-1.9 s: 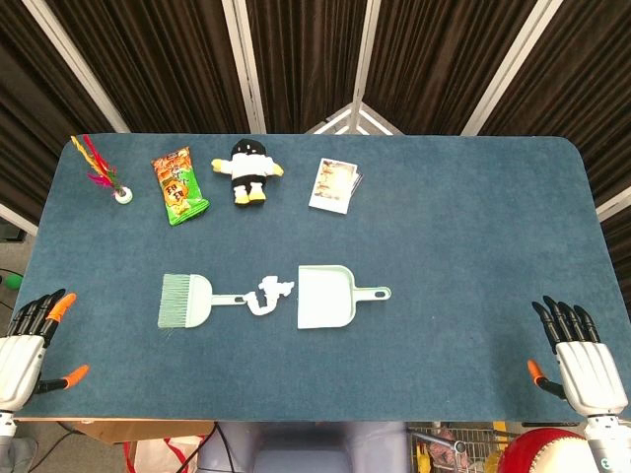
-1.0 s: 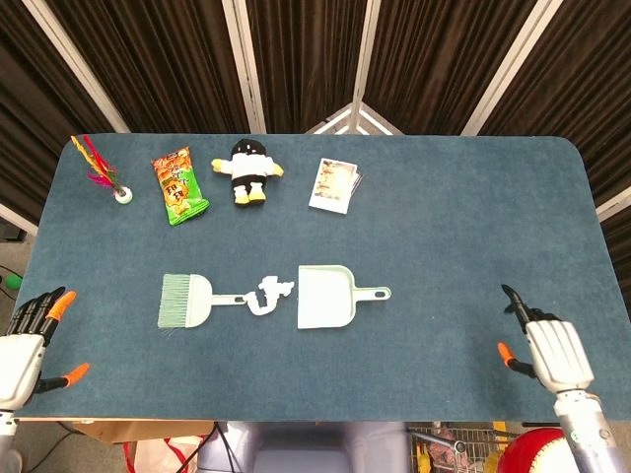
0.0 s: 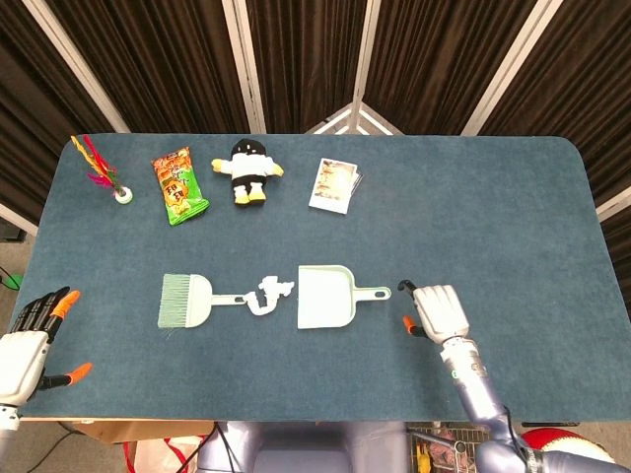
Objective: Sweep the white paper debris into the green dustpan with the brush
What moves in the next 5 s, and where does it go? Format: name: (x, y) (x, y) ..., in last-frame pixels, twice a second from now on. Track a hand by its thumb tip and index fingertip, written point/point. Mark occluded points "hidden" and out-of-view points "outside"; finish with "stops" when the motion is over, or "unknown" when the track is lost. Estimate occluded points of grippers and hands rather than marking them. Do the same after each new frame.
green dustpan: (335, 297) (336, 297) (336, 297) (336, 299) (336, 300) (342, 305) (348, 306) stops
left robot hand: (91, 364)/(79, 292) (91, 365)/(78, 293) (89, 365)/(76, 293) (90, 365)/(77, 292) (91, 365)/(77, 292) (101, 344)/(90, 270) (170, 313)/(170, 258) (213, 310)/(214, 281) (227, 310)/(228, 292) stops
right robot hand: (405, 317)/(399, 289) (386, 311)/(382, 285) (380, 308)/(376, 283) (374, 310)/(373, 290) (372, 309)/(372, 293) (377, 312)/(377, 296) (384, 311)/(381, 295) stops

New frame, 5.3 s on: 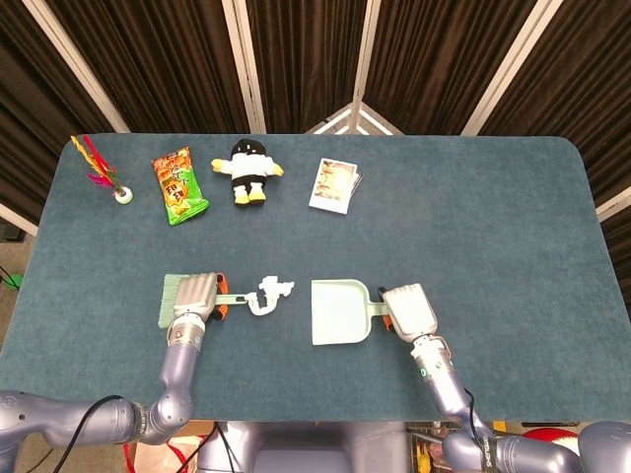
green hand brush: (198, 301) (225, 293) (253, 290) (289, 292) (328, 286) (353, 275) (319, 251) (273, 240) (231, 242) (194, 262) (198, 291)
green dustpan: (350, 311) (348, 315) (347, 306) (348, 300) (352, 298) (357, 298) (357, 302) stops
white crumpled paper debris: (268, 295) (271, 295) (275, 295) hidden hidden (348, 296) (349, 298) stops
left robot hand: (225, 306)/(226, 293) (244, 294)/(245, 281) (270, 292)/(273, 278) (306, 295)/(308, 280) (344, 291)/(347, 275) (366, 281)/(370, 264) (325, 257)/(326, 240) (278, 246)/(279, 228) (237, 249)/(240, 232) (201, 269)/(204, 253) (212, 298)/(215, 262)
right robot hand: (385, 316)/(382, 299) (384, 318)/(380, 300) (382, 311)/(378, 293) (382, 306)/(380, 288) (388, 304)/(386, 286) (393, 305)/(390, 284) (393, 309)/(388, 285) (396, 313)/(387, 277) (407, 311)/(393, 260) (418, 305)/(405, 256) (423, 303)/(410, 255)

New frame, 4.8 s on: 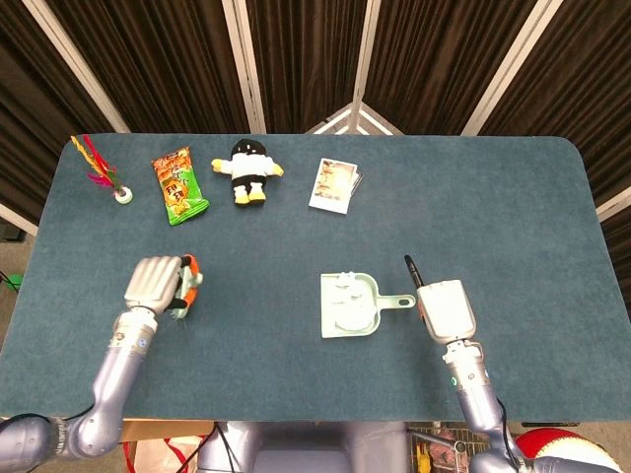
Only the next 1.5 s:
green hand brush: (185, 286) (217, 299) stops
left robot hand: (194, 290)/(196, 273) (239, 311)/(244, 245) (188, 308)/(186, 237) (114, 348)/(107, 275)
right robot hand: (420, 304)/(407, 256) (428, 303)/(414, 253) (460, 306)/(453, 251) (501, 338)/(508, 275)

